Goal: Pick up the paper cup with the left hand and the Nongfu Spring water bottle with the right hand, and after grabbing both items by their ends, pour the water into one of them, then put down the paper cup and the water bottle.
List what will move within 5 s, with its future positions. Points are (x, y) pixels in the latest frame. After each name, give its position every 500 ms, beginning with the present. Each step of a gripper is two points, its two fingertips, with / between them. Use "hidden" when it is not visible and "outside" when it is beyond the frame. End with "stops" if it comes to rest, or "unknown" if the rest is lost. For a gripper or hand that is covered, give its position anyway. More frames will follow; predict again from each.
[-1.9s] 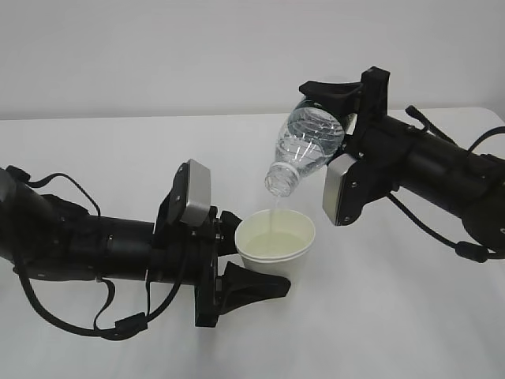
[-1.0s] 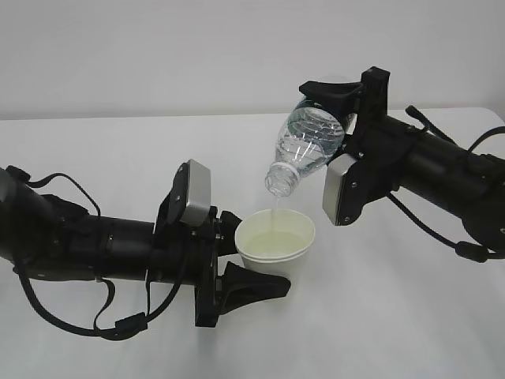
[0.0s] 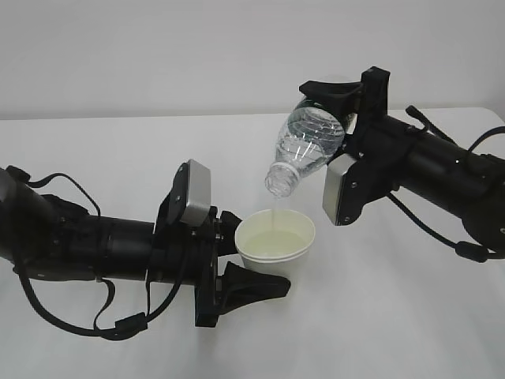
clear water bottle with green label: (311, 135) (311, 135) (311, 136) (311, 136) (311, 135) (313, 133) (318, 127) (330, 113) (347, 104) (364, 101) (382, 97)
robot's right gripper: (303, 124)/(305, 91) (303, 124)/(305, 91) (303, 124)/(305, 91) (303, 124)/(305, 91) (303, 124)/(305, 91) (302, 124)/(306, 91) (303, 127)/(311, 92) (310, 120)/(326, 84) (318, 110)/(342, 79) (334, 115)/(362, 89) (351, 118)/(383, 99)

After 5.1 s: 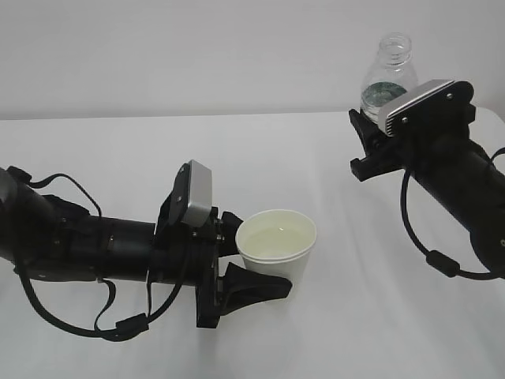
white paper cup: (276, 254) (276, 254) (276, 254) (276, 254) (276, 254) (276, 254) (279, 256) (286, 261) (285, 261) (285, 257) (284, 251)
clear water bottle with green label: (387, 96) (393, 112) (399, 128) (409, 127) (404, 134) (405, 138) (398, 149) (394, 159) (398, 162) (398, 161) (402, 162)
robot's left gripper: (280, 251)/(288, 284) (280, 251)/(288, 284) (280, 250)/(288, 284) (280, 250)/(288, 284) (280, 250)/(288, 284) (280, 250)/(288, 284) (280, 250)/(288, 284) (289, 257)/(296, 292) (289, 256)/(297, 292) (289, 254)/(297, 288) (288, 248)/(297, 282)
robot's right gripper: (354, 117)/(386, 99) (370, 120)/(403, 106) (369, 146)/(400, 135) (376, 147)/(409, 139) (372, 152)/(404, 145) (373, 157)/(404, 150) (368, 169)/(398, 164) (366, 173)/(395, 168) (362, 180)/(400, 173) (363, 180)/(403, 173) (375, 183)/(416, 175)

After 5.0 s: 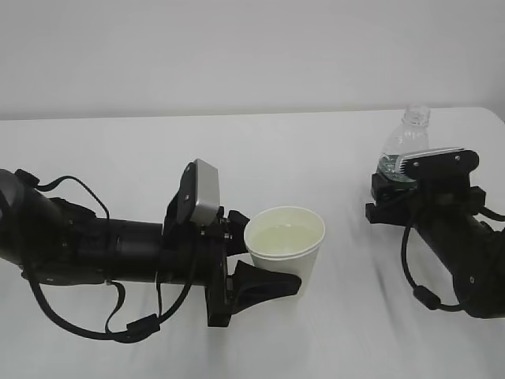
white paper cup: (284, 251) (281, 236) (277, 221) (263, 200) (235, 183) (198, 167) (164, 155) (131, 143) (101, 137) (84, 142) (79, 163)
robot's left gripper: (288, 248)/(297, 282) (285, 236)/(296, 268) (278, 220)/(292, 249) (262, 201)/(281, 223) (236, 186)/(255, 204) (199, 171)/(219, 186) (162, 162)/(183, 173) (132, 150)/(155, 159) (96, 141)/(121, 147) (80, 149)/(107, 151) (76, 171)/(103, 171)
robot's right gripper: (375, 183)/(416, 175) (386, 188)/(429, 180) (390, 187)/(434, 179) stops

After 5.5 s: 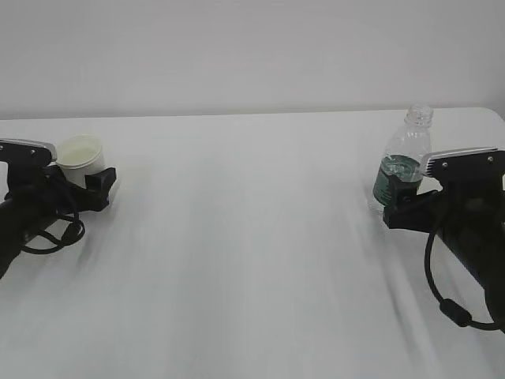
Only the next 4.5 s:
robot's left gripper: (74, 167)/(111, 172) (68, 179)/(105, 184) (57, 197)/(95, 202) (55, 188)/(92, 194) (48, 184)/(86, 192) (19, 143)/(62, 151) outside/(2, 84) outside outside outside
robot's right gripper: (391, 185)/(435, 178) (391, 185)/(435, 178) (393, 178)/(437, 171) (398, 178)/(443, 171) (400, 182)/(446, 174) (409, 177)/(457, 168) (435, 141)/(488, 132) (482, 123)/outside outside outside

